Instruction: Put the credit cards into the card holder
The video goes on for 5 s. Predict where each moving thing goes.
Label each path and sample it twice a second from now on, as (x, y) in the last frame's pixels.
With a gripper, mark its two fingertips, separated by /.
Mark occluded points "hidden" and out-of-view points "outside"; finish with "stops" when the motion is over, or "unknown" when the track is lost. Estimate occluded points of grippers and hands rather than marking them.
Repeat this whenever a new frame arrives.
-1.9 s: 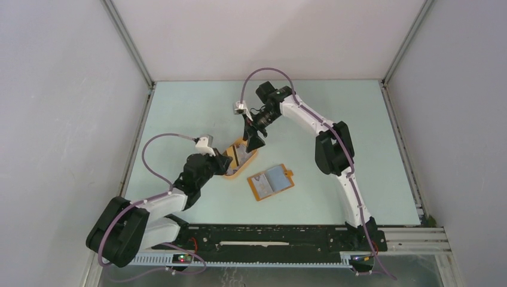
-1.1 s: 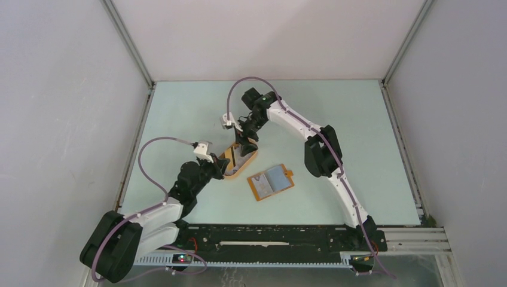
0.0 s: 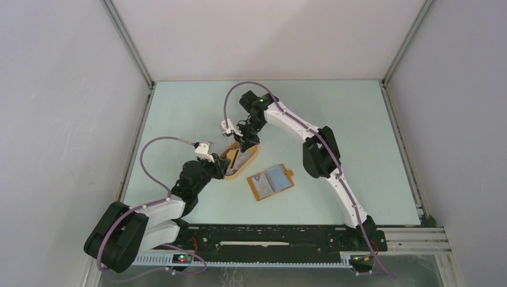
white credit card: (242, 156) (238, 146) (235, 141) (257, 154) (264, 154) (263, 152) (262, 154) (260, 160) (259, 170) (260, 179) (262, 180)
robot's left gripper: (227, 160)/(230, 160) (223, 158)/(230, 159) (214, 157)/(229, 158) (224, 157)/(236, 161) (238, 160)/(242, 166) (250, 158)/(253, 159) (256, 153)/(257, 154) (257, 152)/(257, 152) (253, 166)/(253, 166) (255, 174)/(255, 174) (259, 175)/(259, 175)
robot's right gripper: (243, 150)/(243, 150) (246, 143)/(246, 143) (246, 140)/(246, 140) (268, 156)/(268, 156) (274, 162)/(274, 162) (272, 158)/(272, 158) (270, 160)/(270, 160) (272, 160)/(272, 158) (286, 156)/(286, 156) (284, 174)/(284, 174) (284, 175)/(285, 175)

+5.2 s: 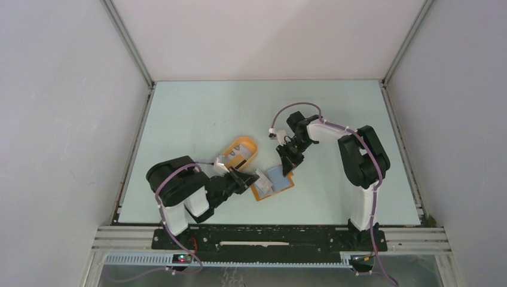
white credit card: (263, 181) (265, 181) (266, 183) (268, 185) (268, 185) (270, 186) (271, 186) (272, 186) (272, 186) (273, 186) hidden
robot's left gripper: (259, 175)/(259, 175) (261, 175)/(261, 175) (263, 178)/(263, 178) (265, 178)/(265, 178) (267, 177)/(267, 177) (266, 180)/(267, 180) (268, 179)/(269, 178) stops
robot's right gripper: (284, 175)/(285, 175) (284, 175)/(284, 175) (284, 176)/(284, 175) (284, 176)/(284, 175) (284, 176)/(284, 176) (283, 177)/(283, 177) (283, 177)/(283, 177) (282, 178)/(282, 178) (279, 171)/(279, 171) (272, 197)/(271, 195) (264, 192)/(264, 192)

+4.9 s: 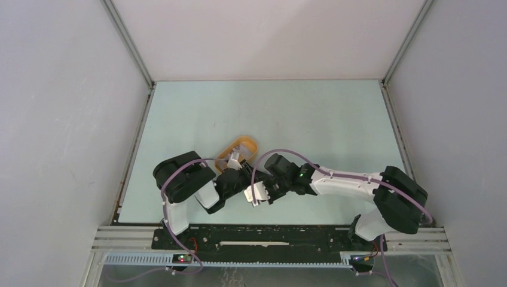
robot's left gripper: (269, 179)/(272, 176) (269, 179)/(272, 176) (269, 179)/(272, 176) (269, 179)/(272, 175) (269, 178)/(272, 174) (268, 177)/(271, 173) (268, 177)/(271, 173) (264, 181)/(268, 178) (250, 171)/(257, 173) (242, 165)/(258, 173) (253, 173)/(264, 178)
robot's right gripper: (264, 193)/(264, 193) (264, 191)/(264, 191) (263, 189)/(263, 189) (264, 187)/(264, 187) (266, 184)/(266, 184) (271, 180)/(271, 180) (276, 176)/(276, 176) (281, 179)/(280, 175) (286, 173)/(288, 154) (286, 167)/(292, 160) (284, 170)/(290, 169)

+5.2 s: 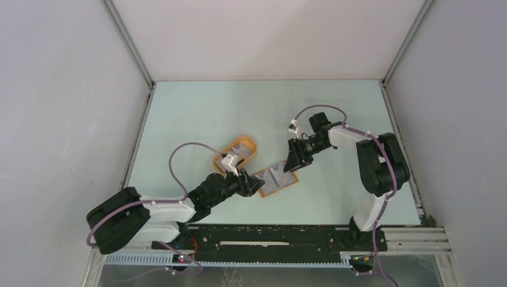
white credit card: (284, 175) (284, 175) (284, 175) (283, 175) (280, 174) (278, 173) (274, 174) (272, 174) (271, 176) (268, 178) (266, 181)
robot's left gripper: (258, 179)/(264, 181) (264, 182)/(266, 183) (267, 182)/(269, 183) (270, 183)/(272, 184) (271, 183)/(272, 184) (272, 181)/(275, 181) (271, 178)/(277, 179) (269, 179)/(278, 180) (266, 179)/(275, 180) (263, 178)/(271, 178) (262, 180)/(268, 180)
robot's right gripper: (284, 170)/(290, 170) (285, 172)/(290, 171) (285, 173)/(290, 173) (284, 172)/(288, 173) (283, 172)/(284, 173) (282, 174)/(282, 174) (280, 177)/(280, 177) (278, 180)/(278, 180) stops

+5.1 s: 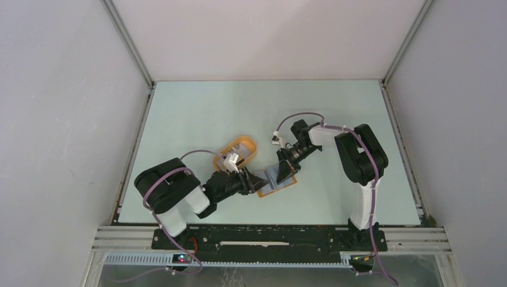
robot's left gripper: (262, 181)/(267, 180) (256, 183)/(260, 182) (232, 167)/(249, 169) (213, 158)/(232, 158) (205, 165)/(221, 160) (208, 166)/(223, 162) (210, 168)/(223, 165) (212, 169)/(224, 166) (212, 168)/(223, 165) stops
robot's right gripper: (277, 182)/(277, 182) (284, 171)/(285, 170) (286, 160)/(289, 155) (250, 139)/(253, 131) (235, 147)/(241, 143) (233, 158)/(240, 153) (235, 158)/(241, 153) (231, 161)/(238, 157) (230, 161)/(236, 155) (233, 160)/(233, 150) (231, 166)/(228, 155)

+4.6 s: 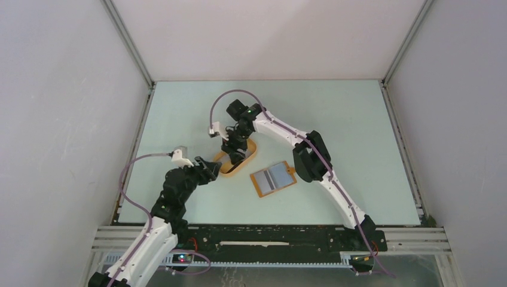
orange oval tray: (236, 158) (236, 157) (238, 159) (243, 163) (248, 168) (252, 172) (255, 176) (258, 179) (261, 181) stops
open orange card holder: (273, 178) (273, 178) (273, 178) (274, 179) (276, 181) (280, 184) (284, 186) (287, 188) stops
white credit card: (265, 182) (265, 182) (265, 182) (266, 183) (269, 186) (274, 190) (278, 193) (282, 195) stops
orange card with black stripe: (233, 163) (233, 163) (235, 165) (242, 169) (247, 175) (251, 180) (254, 183) (258, 185) (261, 188) (261, 186) (260, 184)
robot's left gripper: (209, 166)/(220, 163) (209, 166)/(220, 163) (209, 166)/(220, 163) (209, 166)/(220, 163) (209, 166)/(220, 163) (209, 166)/(220, 163) (209, 166)/(220, 163) (209, 166)/(220, 163) (210, 166)/(220, 163) (217, 169)/(226, 168) (222, 167)/(230, 167)
robot's right gripper: (233, 164)/(232, 153) (231, 166)/(228, 154) (236, 168)/(233, 160) (240, 168)/(239, 165) (246, 172)/(246, 170) (250, 175)/(249, 174) (254, 179)/(253, 177) (259, 183)/(258, 180) (263, 186)/(262, 183) (268, 189)/(267, 187) (263, 180)/(263, 180)

